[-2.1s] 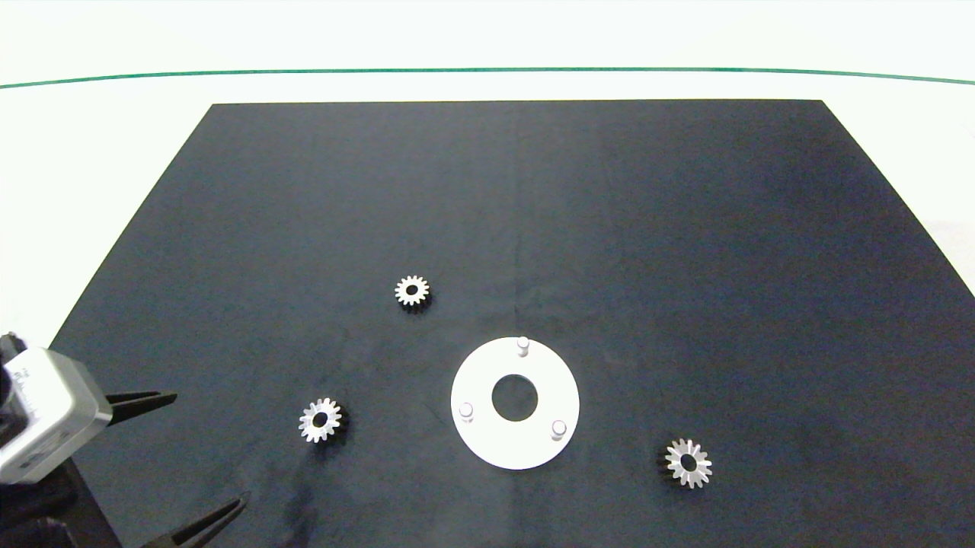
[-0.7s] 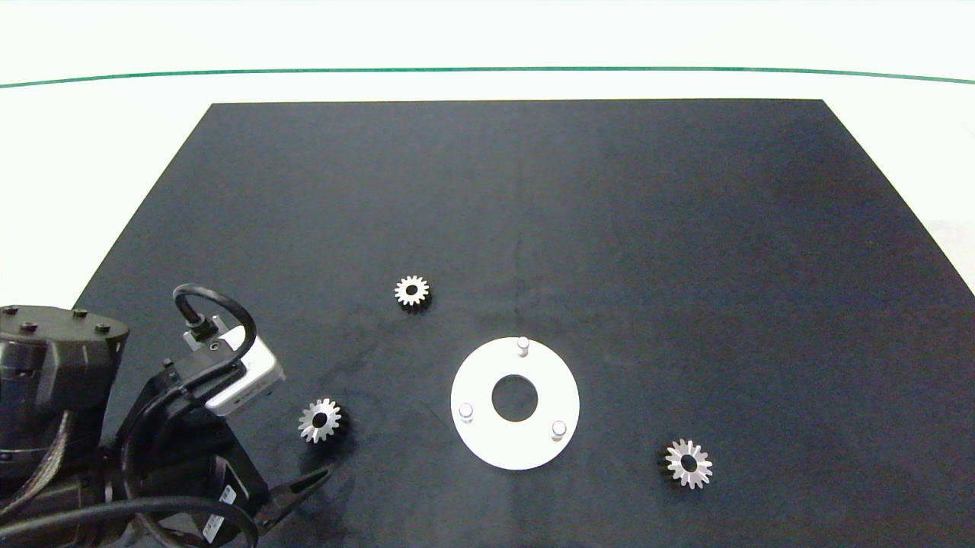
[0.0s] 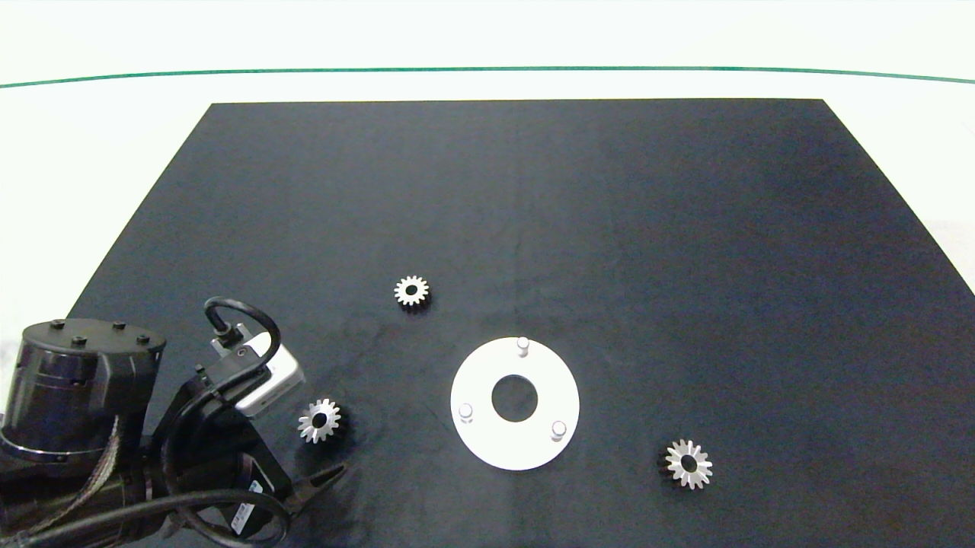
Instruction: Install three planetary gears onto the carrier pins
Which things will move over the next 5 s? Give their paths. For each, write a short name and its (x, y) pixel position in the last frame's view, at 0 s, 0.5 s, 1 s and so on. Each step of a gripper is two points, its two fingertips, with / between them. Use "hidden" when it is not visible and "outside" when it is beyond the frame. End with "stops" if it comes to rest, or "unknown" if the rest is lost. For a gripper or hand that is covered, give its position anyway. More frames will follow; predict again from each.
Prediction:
robot's left gripper: (282, 390)/(340, 461) (282, 388)/(340, 456) (292, 392)/(348, 458) (294, 392)/(345, 450) (302, 396)/(343, 442) (301, 401)/(333, 436) (305, 404)/(329, 430) (309, 409)/(324, 425) (313, 413)/(320, 420) (318, 416)/(318, 416) (318, 411)/(318, 411)

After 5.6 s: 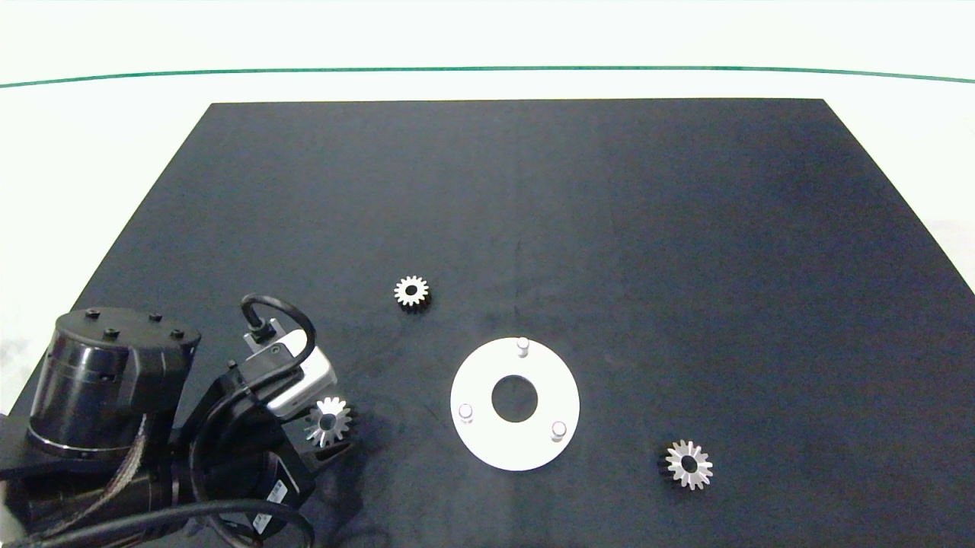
small silver gear: (331, 423) (351, 407) (384, 407) (418, 410) (450, 411) (469, 416) stops
robot's left gripper: (332, 421)/(332, 421) (347, 396)/(347, 396) (378, 414)/(378, 414) (416, 400)/(416, 400) (451, 399)/(451, 399) (467, 408)/(467, 408) stops

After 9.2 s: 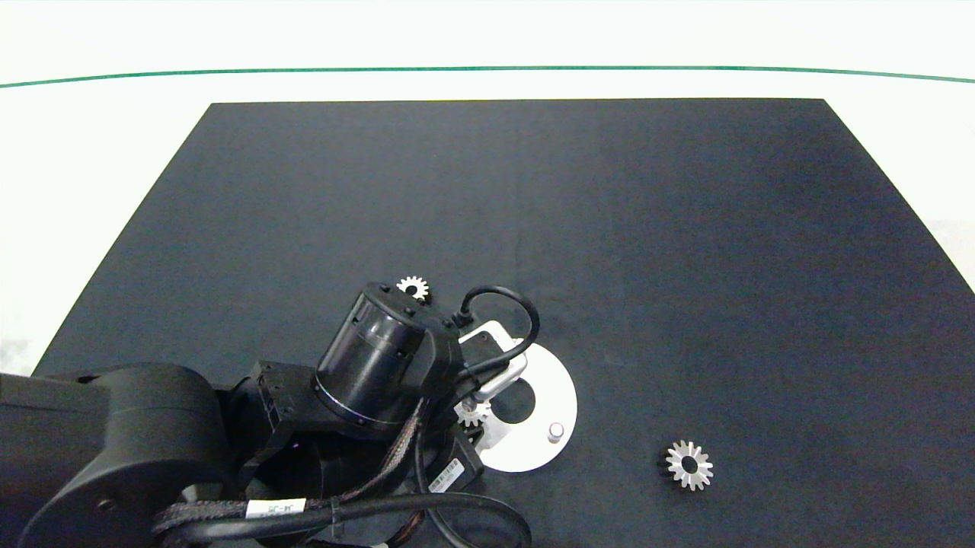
small silver gear: (471, 409) (477, 405) (472, 405) (462, 398) (454, 395) (445, 393) (440, 393) (445, 398) (450, 404) (455, 404) (457, 409)
robot's left gripper: (461, 406)/(461, 406) (468, 400)/(468, 400) (461, 406)/(461, 406) (450, 398)/(450, 398) (444, 392)/(444, 392) (438, 377)/(438, 377) (430, 395)/(430, 395) (435, 402)/(435, 402) (444, 403)/(444, 403) (447, 406)/(447, 406) (451, 411)/(451, 411)

